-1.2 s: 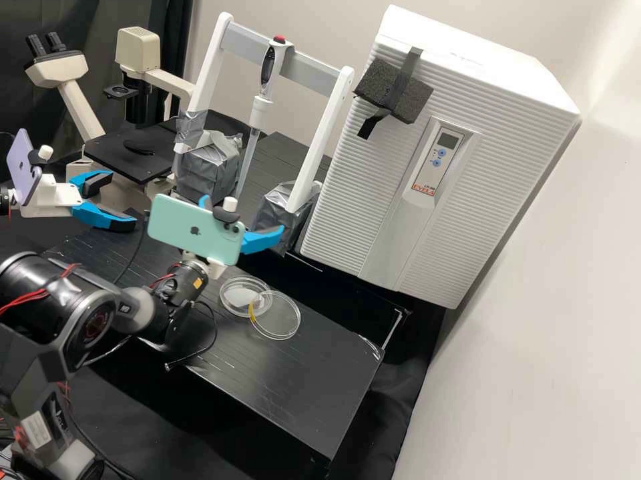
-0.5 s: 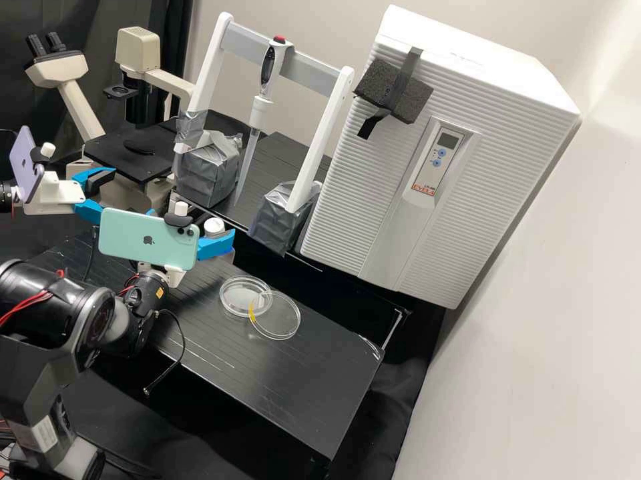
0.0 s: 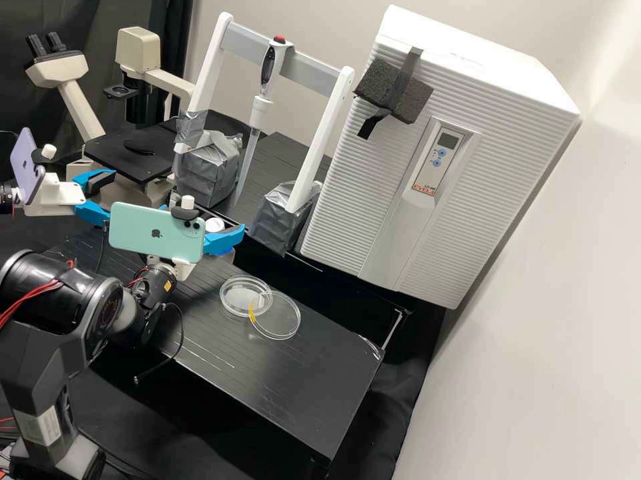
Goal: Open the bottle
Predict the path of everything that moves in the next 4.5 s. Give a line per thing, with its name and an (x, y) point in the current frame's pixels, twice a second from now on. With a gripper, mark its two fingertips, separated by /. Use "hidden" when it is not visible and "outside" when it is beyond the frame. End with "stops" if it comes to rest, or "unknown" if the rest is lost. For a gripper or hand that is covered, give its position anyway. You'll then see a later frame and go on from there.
white bottle cap: (214, 226) (214, 226) (214, 226) (214, 226) (213, 225) (213, 225) (207, 220) (196, 213) (176, 233) (164, 247)
robot's right gripper: (216, 215)/(193, 209) (218, 219)/(195, 214) (229, 225)/(207, 218) (227, 224)/(204, 217) (221, 221)/(198, 215) (223, 223)/(200, 217) (225, 217)/(201, 211) (195, 217)/(169, 212) (183, 241)/(157, 235) (173, 250)/(146, 246)

